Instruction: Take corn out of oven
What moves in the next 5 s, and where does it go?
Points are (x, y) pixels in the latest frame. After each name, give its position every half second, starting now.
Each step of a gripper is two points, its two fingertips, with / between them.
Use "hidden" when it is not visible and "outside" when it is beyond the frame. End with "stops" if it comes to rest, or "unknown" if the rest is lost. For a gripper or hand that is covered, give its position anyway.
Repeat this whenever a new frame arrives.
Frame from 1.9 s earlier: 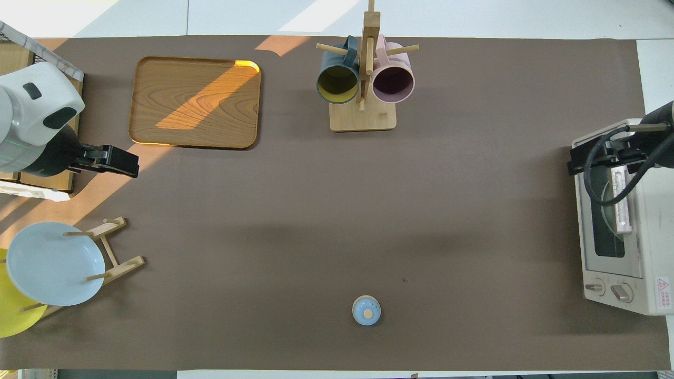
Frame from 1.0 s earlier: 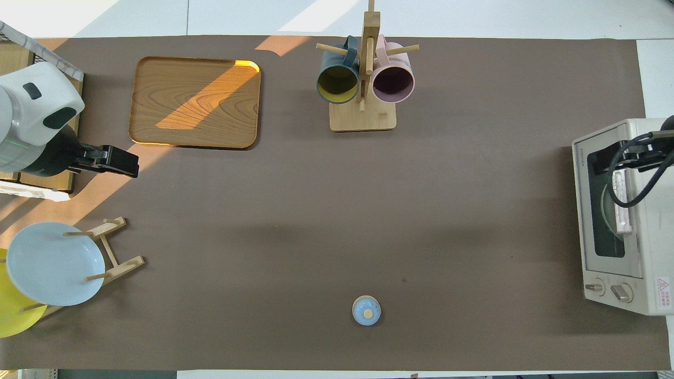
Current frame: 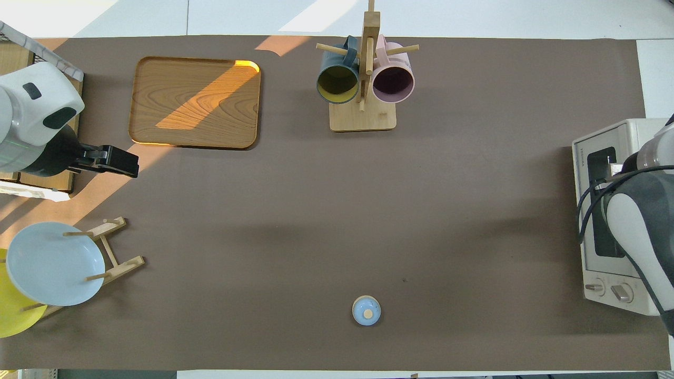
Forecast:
toaster oven door with glass window: (609, 200) (609, 200) (609, 200) (609, 200) (609, 200) (607, 200) (586, 202) (560, 204) (551, 206) stops
robot's right gripper: (608, 189)/(608, 189) (608, 189)/(608, 189) (617, 189)/(616, 189) (636, 186)/(635, 187) (626, 187)/(625, 187) (617, 188)/(617, 188) (576, 189)/(576, 189) (527, 192)/(526, 192) (512, 198)/(511, 198) (505, 198)/(505, 199) (552, 193)/(535, 192)

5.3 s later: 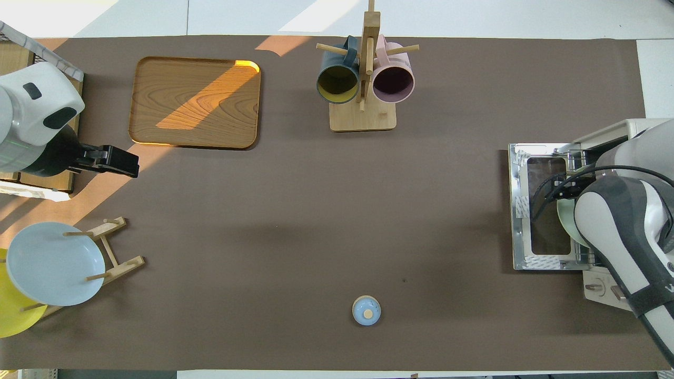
pale green plate: (598, 205) (595, 203) (591, 201) hidden (379, 207) (342, 208) stops
yellow corn cob: hidden hidden (590, 200) hidden (392, 210) (355, 212) hidden (340, 211) stops
robot's left gripper: (132, 165)/(78, 161) (132, 165)/(78, 161) (132, 165)/(78, 161) (132, 165)/(78, 161) (132, 165)/(78, 161) (128, 164)/(74, 160) (125, 162)/(71, 160) (165, 162)/(112, 154) (274, 180)/(231, 164) (343, 199)/(307, 184) (359, 205)/(325, 193)
robot's right gripper: (577, 200)/(548, 197) (564, 205)/(545, 204) (539, 204)/(537, 204) (454, 189)/(452, 189) (345, 205)/(344, 205) (301, 204)/(300, 203) (325, 185)/(313, 183) (411, 175)/(410, 175) (493, 180)/(492, 180) (505, 187)/(505, 187) (519, 185)/(518, 185)

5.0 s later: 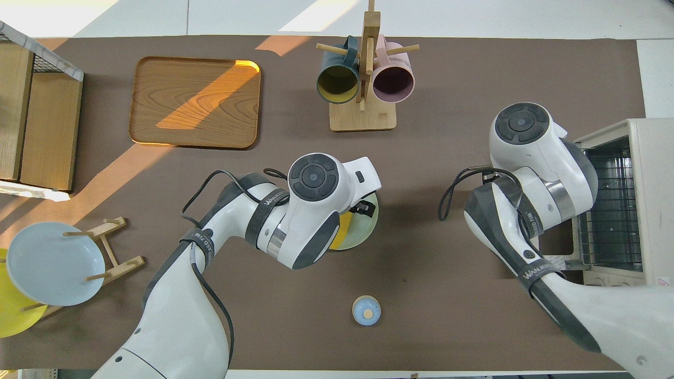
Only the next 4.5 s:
toaster oven door with glass window: (551, 206) hidden (609, 200) stops
yellow corn cob: (340, 211) (339, 210) (308, 188) (238, 138) (191, 102) (185, 97) stops
robot's left gripper: (359, 205)/(325, 192) (353, 203)/(329, 194) (332, 186)/(311, 181) (232, 118)/(207, 118) (201, 87)/(179, 89) (193, 83)/(172, 86) (198, 83)/(166, 85) (167, 67)/(125, 70) (112, 108)/(59, 110) (105, 172)/(49, 171)
robot's right gripper: (516, 186)/(515, 186) (627, 173)/(626, 174) (602, 170)/(601, 170) (616, 176)/(586, 177) (656, 171)/(597, 172) (659, 170)/(601, 170) (653, 172)/(597, 171) stops

